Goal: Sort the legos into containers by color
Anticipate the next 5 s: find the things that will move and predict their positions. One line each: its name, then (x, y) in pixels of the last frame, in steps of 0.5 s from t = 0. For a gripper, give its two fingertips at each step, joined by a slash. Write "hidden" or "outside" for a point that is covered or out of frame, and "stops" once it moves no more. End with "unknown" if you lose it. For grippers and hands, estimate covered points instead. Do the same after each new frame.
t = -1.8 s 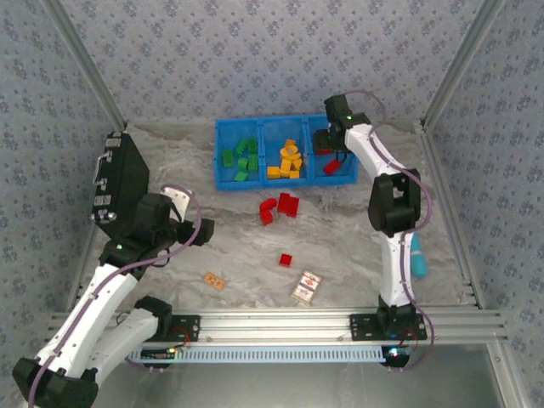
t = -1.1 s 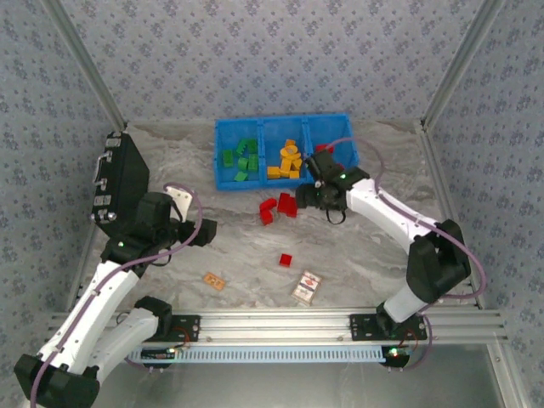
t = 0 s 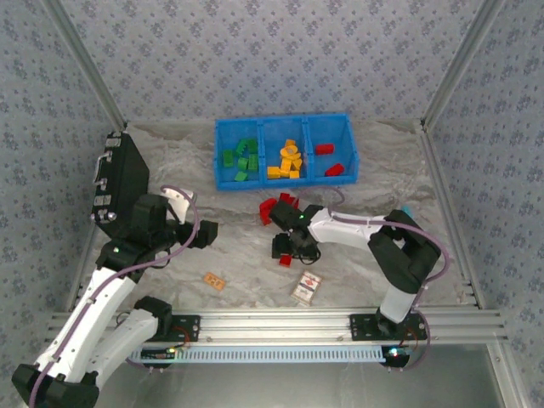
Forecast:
small square red lego: (286, 260) (295, 263) (297, 263) (315, 217) (324, 161) (329, 154) (333, 153) stops
robot's right gripper: (279, 255)/(303, 257) (289, 257)/(302, 257) (293, 257)/(302, 257) (308, 223)/(316, 225) (323, 145)/(332, 145) (326, 133)/(337, 133) (324, 137)/(340, 136) (290, 187)/(309, 183) (277, 211)/(301, 203) (283, 219)/(304, 210) (287, 214)/(305, 208)

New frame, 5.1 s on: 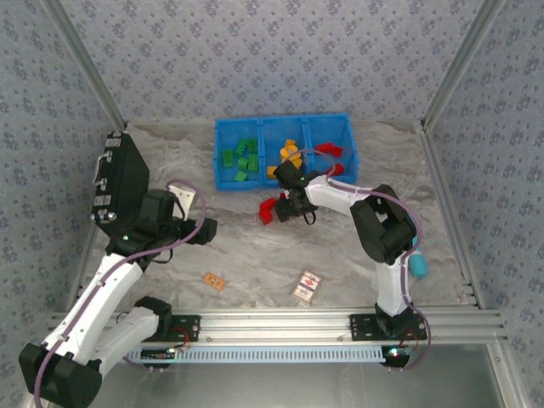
rectangular red lego: hidden (293, 208) (302, 212) (320, 182) (325, 155) (321, 154) (319, 159) (319, 158) (320, 158) hidden hidden
rectangular red lego: (283, 201) (282, 199) (282, 199) (282, 199) (282, 199) (282, 199) (282, 199) (282, 199) (282, 199) (291, 197) (303, 194)
robot's right gripper: (285, 214)/(304, 207) (285, 211)/(302, 205) (295, 211)/(303, 208) (309, 194)/(318, 192) (330, 147)/(338, 146) (326, 154)/(339, 153) (314, 154)/(331, 155) (283, 187)/(300, 192) (273, 186)/(292, 190) (279, 193)/(293, 194) (296, 196)/(304, 196)

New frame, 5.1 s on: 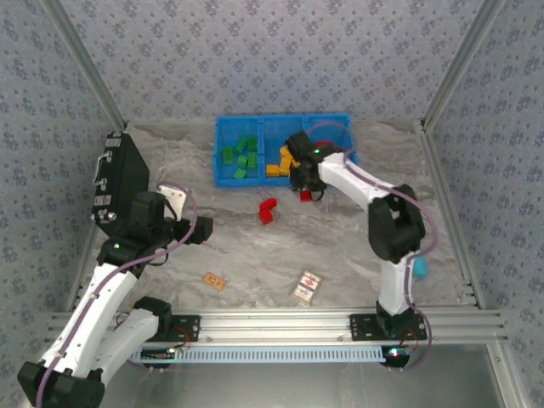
rectangular red lego: (305, 194) (340, 150) (336, 153) (335, 161) hidden hidden (336, 163) (336, 163) hidden hidden hidden
robot's right gripper: (300, 186)/(309, 186) (338, 142)/(347, 142) (329, 141)/(339, 141) (327, 146)/(341, 146) (286, 188)/(305, 181) (264, 210)/(285, 203) (255, 220)/(277, 213) (260, 220)/(272, 215) (276, 215)/(284, 212) (312, 167)/(321, 165) (322, 154)/(332, 152)

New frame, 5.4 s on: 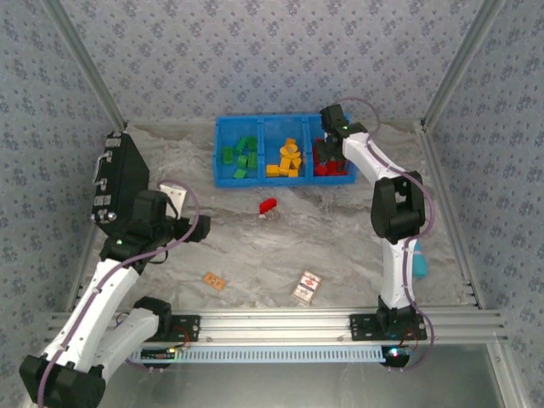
blue three-compartment bin: (285, 150) (285, 150) (285, 150) (285, 150) (285, 150) (285, 150) (285, 150) (287, 152) (292, 158) (297, 163) (300, 167)
chunky red lego: (320, 170) (320, 170) (320, 170) (320, 170) (320, 170) (320, 170) (320, 170) (323, 171) (330, 173) (337, 175) (342, 176)
rounded red lego: (268, 205) (268, 205) (268, 205) (268, 208) (277, 203) (298, 188) (320, 173) (332, 164) hidden hidden hidden
rounded red lego: (337, 172) (337, 172) (337, 172) (337, 172) (337, 172) (337, 172) (337, 172) (340, 172) (345, 173) (351, 174) (354, 175)
robot's left gripper: (174, 214)/(205, 219) (174, 214)/(204, 219) (171, 212)/(202, 217) (169, 211)/(200, 216) (170, 213)/(201, 218) (171, 214)/(202, 219) (152, 205)/(186, 208) (142, 207)/(175, 204) (146, 204)/(176, 198) (149, 200)/(178, 195) (148, 200)/(177, 195)
robot's right gripper: (325, 155)/(339, 153) (297, 159)/(317, 160) (266, 195)/(284, 204) (260, 198)/(275, 208) (269, 206)/(275, 208) (304, 185)/(310, 186) (326, 150)/(332, 150) (322, 146)/(339, 145) (331, 135)/(357, 135) (317, 144)/(342, 141) (341, 183)/(371, 180)

